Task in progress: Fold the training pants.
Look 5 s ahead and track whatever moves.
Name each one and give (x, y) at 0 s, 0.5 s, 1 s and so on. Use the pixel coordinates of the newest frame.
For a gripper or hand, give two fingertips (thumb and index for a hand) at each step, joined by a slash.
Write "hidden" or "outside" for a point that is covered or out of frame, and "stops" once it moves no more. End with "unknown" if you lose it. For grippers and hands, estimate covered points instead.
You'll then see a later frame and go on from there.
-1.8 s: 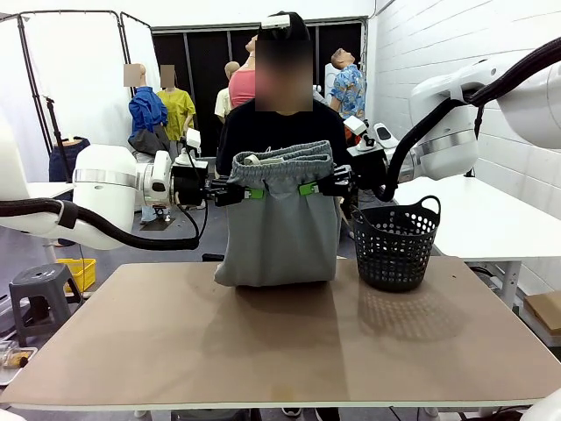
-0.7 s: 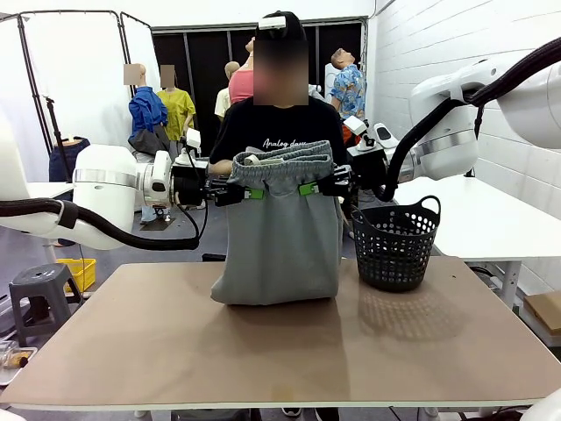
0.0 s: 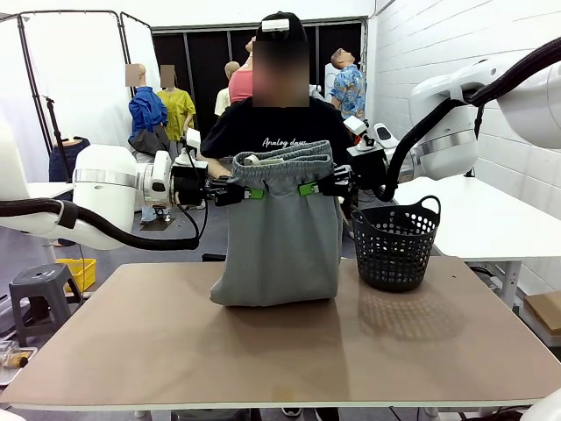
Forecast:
hand on the left: outside outside outside (254, 157)/(259, 167) (251, 139)/(256, 147) (259, 152)/(259, 168) (260, 154)/(259, 171) (266, 150)/(269, 157) (286, 145)/(299, 127) (292, 154)/(291, 162) (293, 155)/(291, 169)
hand on the right: outside outside outside (321, 157)/(318, 166) (321, 132)/(319, 139) (303, 136)/(304, 126) (293, 145)/(299, 150) (293, 155)/(291, 176) (293, 153)/(291, 174) (295, 153)/(295, 173) (310, 115)/(314, 108)

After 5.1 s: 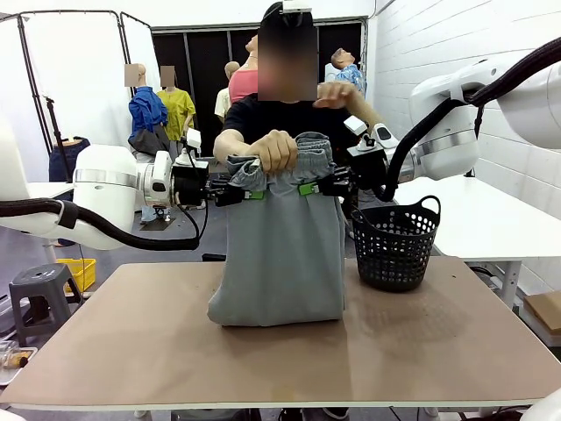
hand on the right: (314, 105)/(318, 91) (347, 222)/(351, 236) outside outside (345, 243)/(347, 255) (341, 246)/(343, 258) (340, 246)/(342, 258) (342, 247)/(344, 259) stops
robot's left gripper: (264, 193)/(264, 193) (264, 193)/(264, 193) (264, 193)/(264, 193) (264, 193)/(264, 193) (264, 193)/(264, 193) (264, 193)/(264, 193) (261, 199)/(261, 192) (255, 202)/(255, 189) (250, 205)/(251, 191) (242, 207)/(238, 192) (242, 196)/(231, 182)
robot's right gripper: (299, 189)/(299, 190) (299, 189)/(299, 190) (299, 189)/(299, 190) (299, 189)/(299, 190) (299, 189)/(299, 191) (299, 189)/(299, 191) (300, 186)/(304, 194) (304, 182)/(310, 196) (306, 182)/(311, 196) (314, 179)/(317, 194) (324, 177)/(323, 192)

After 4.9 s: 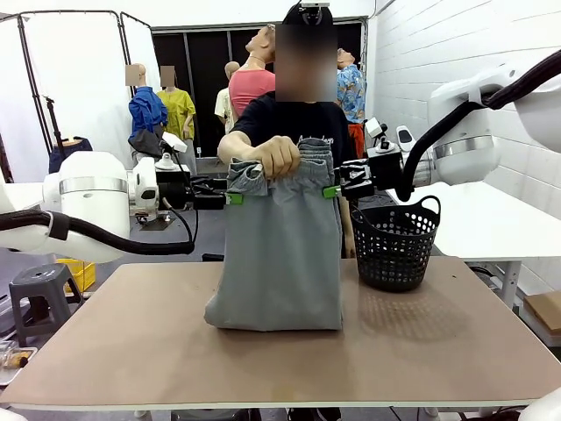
hand on the left: (296, 156)/(295, 171) (300, 155)/(299, 170) (301, 157)/(300, 172) (302, 159)/(301, 174) (302, 160)/(302, 176) (299, 160)/(299, 176) (301, 159)/(300, 175) (299, 161)/(298, 178) (298, 162)/(297, 179) (309, 148)/(307, 151) (319, 134)/(317, 124)
robot's left gripper: (242, 198)/(231, 184) (245, 198)/(236, 184) (242, 209)/(238, 194) (245, 213)/(242, 199) (253, 219)/(253, 205) (260, 217)/(260, 203) (272, 211)/(271, 198) (273, 205)/(272, 199) stops
robot's right gripper: (323, 178)/(323, 192) (321, 181)/(321, 195) (323, 192)/(326, 204) (314, 202)/(321, 214) (307, 202)/(314, 215) (296, 201)/(304, 213) (297, 196)/(303, 206) (296, 199)/(298, 203) stops

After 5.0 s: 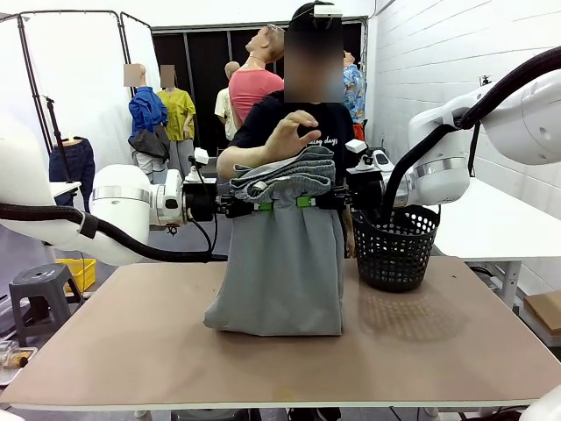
black perforated basket: (395, 246) (395, 246) (395, 246) (395, 246) (395, 246) (395, 246) (395, 244) (396, 233) (400, 209) (424, 205) (448, 202)
hand on the left: (319, 134)/(317, 124) outside outside outside outside outside (348, 213)/(358, 226) (358, 210)/(367, 225) (365, 196)/(373, 207) outside outside
hand on the right: (345, 247)/(348, 258) outside outside outside outside outside outside (412, 208)/(422, 219) outside outside (473, 183)/(477, 193)

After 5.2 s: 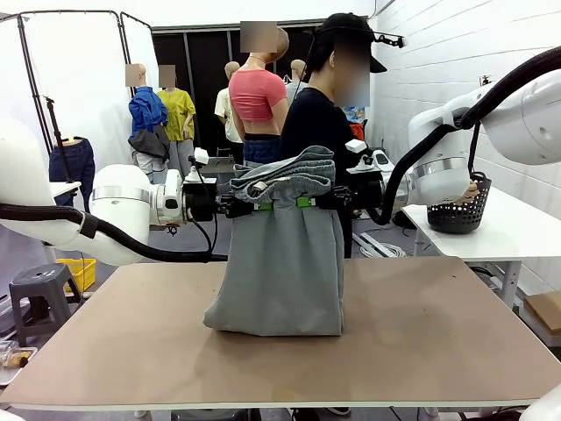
grey training pants: (280, 248) (282, 231) (284, 213) (284, 212) (285, 212) (286, 210) (288, 208) (288, 211) (288, 225) (285, 246) (284, 258)
robot's left gripper: (272, 204)/(272, 203) (273, 194)/(273, 194) (275, 154)/(275, 154) (277, 152)/(276, 152) (276, 153)/(275, 152) (277, 135)/(277, 134) (283, 136)/(283, 135) (285, 153)/(284, 152) (277, 181)/(277, 181) (272, 210)/(272, 210) (273, 213)/(273, 213)
robot's right gripper: (296, 201)/(296, 202) (296, 189)/(297, 190) (297, 151)/(297, 152) (297, 148)/(297, 149) (297, 149)/(297, 149) (297, 130)/(297, 131) (299, 133)/(299, 134) (298, 155)/(298, 156) (300, 181)/(300, 181) (298, 212)/(298, 211) (297, 213)/(298, 213)

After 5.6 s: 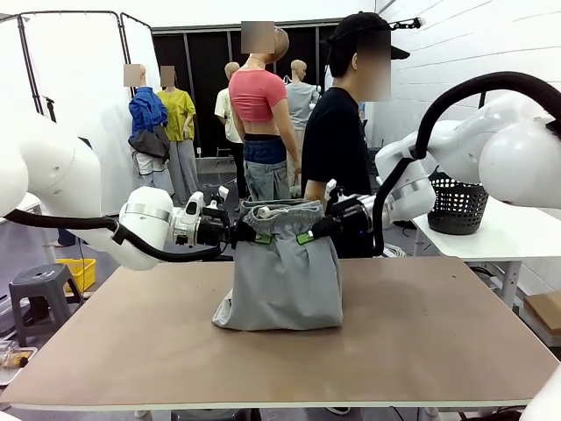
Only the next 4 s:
grey training pants: (282, 272) (283, 280) (283, 287) (283, 293) (283, 296) stops
robot's left gripper: (271, 241)/(271, 241) (272, 258)/(272, 259) (274, 259)/(274, 260) (273, 271)/(272, 273) (271, 276)/(271, 278) (273, 281)/(273, 283) (273, 281)/(273, 282) (274, 281)/(273, 283) (268, 283)/(264, 291)
robot's right gripper: (297, 242)/(297, 241) (299, 257)/(298, 255) (298, 257)/(297, 256) (298, 272)/(297, 270) (296, 274)/(296, 272) (297, 279)/(296, 277) (297, 277)/(296, 275) (297, 276)/(296, 274) (306, 279)/(303, 271)

